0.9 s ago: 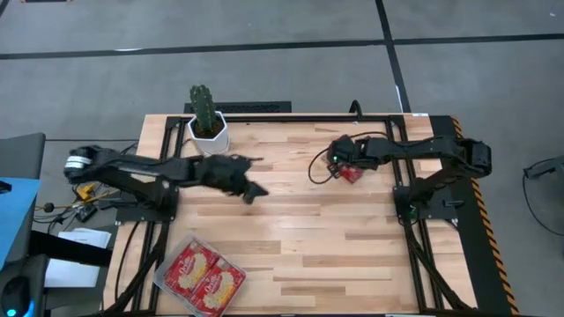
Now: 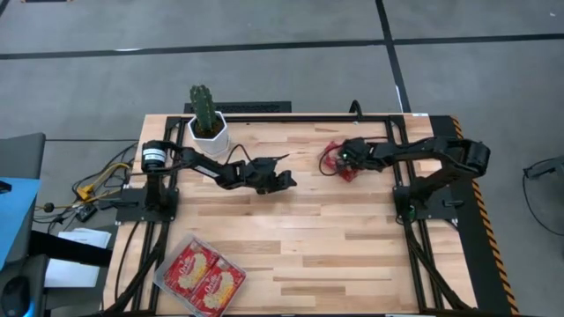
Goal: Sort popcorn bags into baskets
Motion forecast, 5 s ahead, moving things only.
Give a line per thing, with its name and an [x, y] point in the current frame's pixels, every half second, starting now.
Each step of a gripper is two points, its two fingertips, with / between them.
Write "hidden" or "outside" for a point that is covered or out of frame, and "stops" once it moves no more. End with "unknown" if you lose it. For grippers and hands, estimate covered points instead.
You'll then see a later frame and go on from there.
red popcorn bag: [341, 162] [308, 187] [308, 188] [306, 189] [299, 189] [290, 194] [254, 215] [218, 236] [190, 255] [190, 264] [190, 272]
robot's left gripper: [290, 185]/[297, 183] [288, 182]/[296, 180] [288, 184]/[295, 184] [289, 184]/[295, 184] [289, 185]/[295, 184] [292, 186]/[292, 186] [278, 213]/[278, 213] [208, 238]/[208, 238] [192, 250]/[191, 251] [193, 261]/[192, 264] [197, 253]/[196, 265]
robot's right gripper: [353, 162]/[353, 162] [317, 178]/[318, 178] [307, 170]/[308, 170] [330, 193]/[331, 193] [313, 200]/[314, 200] [311, 199]/[312, 198] [337, 178]/[338, 177] [345, 178]/[345, 177] [340, 185]/[340, 184] stops

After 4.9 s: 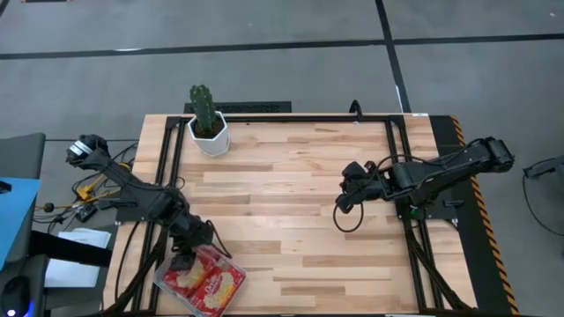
robot's left gripper: [196, 256]/[194, 266] [212, 236]/[213, 248] [245, 174]/[248, 189] [236, 173]/[234, 186] [222, 170]/[223, 181] stops
robot's right gripper: [340, 186]/[341, 185] [335, 178]/[336, 178] [359, 159]/[359, 157] [381, 154]/[381, 153] [361, 170]/[362, 169] [355, 173]/[356, 172] stops

